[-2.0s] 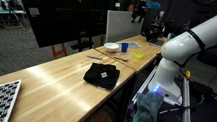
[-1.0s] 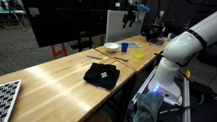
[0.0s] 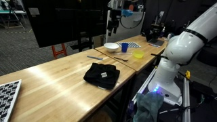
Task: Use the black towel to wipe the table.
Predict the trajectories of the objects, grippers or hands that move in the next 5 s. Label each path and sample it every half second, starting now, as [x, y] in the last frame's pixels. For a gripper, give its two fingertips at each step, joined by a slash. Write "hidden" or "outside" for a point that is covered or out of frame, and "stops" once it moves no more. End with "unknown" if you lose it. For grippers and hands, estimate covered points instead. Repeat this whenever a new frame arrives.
gripper: [114, 33]/[110, 36] [105, 38]/[100, 41] [99, 42]/[93, 45] [98, 47]/[93, 50] [100, 51]/[94, 54] [100, 52]/[94, 56] [100, 52]/[94, 56] [99, 56]/[94, 59] [97, 62]/[91, 66] stops

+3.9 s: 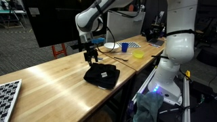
gripper: [97, 62]/[92, 66] [95, 62]/[90, 66] [95, 62]/[90, 66] [95, 62]/[90, 66] [96, 62]/[90, 66] [97, 66]/[91, 69] [96, 68]/[91, 72] [95, 69]/[91, 71] [92, 70]/[92, 71] stops

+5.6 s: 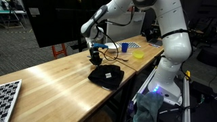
black towel: [107, 77] [115, 75] [119, 74] [121, 72] [122, 70] [120, 68] [118, 66] [115, 65] [112, 64] [109, 63] [105, 62]
blue plastic knife: [95, 58] [95, 58] [95, 58] [95, 58] [95, 58] [95, 58] [95, 58] [95, 58] [93, 57] [91, 57] [87, 57]
gripper: [99, 70]/[99, 70] [107, 68]/[107, 68] [111, 67]/[111, 67] [114, 65]/[114, 65] [115, 64]/[115, 64] [112, 62]/[112, 62] [109, 62]/[109, 62] [106, 61]/[106, 61] [104, 60]/[104, 60] [100, 60]/[100, 60] [96, 60]/[96, 60]

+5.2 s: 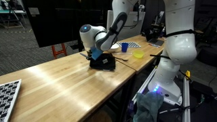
black towel: [103, 62] [98, 61] [95, 60] [94, 60] [94, 60] [95, 62] stops
gripper: [94, 60]/[94, 60] [88, 60]/[88, 60] [85, 59]/[85, 60] [85, 59]/[84, 60] [87, 57]/[84, 60] [89, 55]/[84, 62] [91, 54]/[85, 61] [91, 51]/[85, 59] [94, 55]/[87, 60] [104, 52]/[96, 55] [114, 49]/[105, 51]

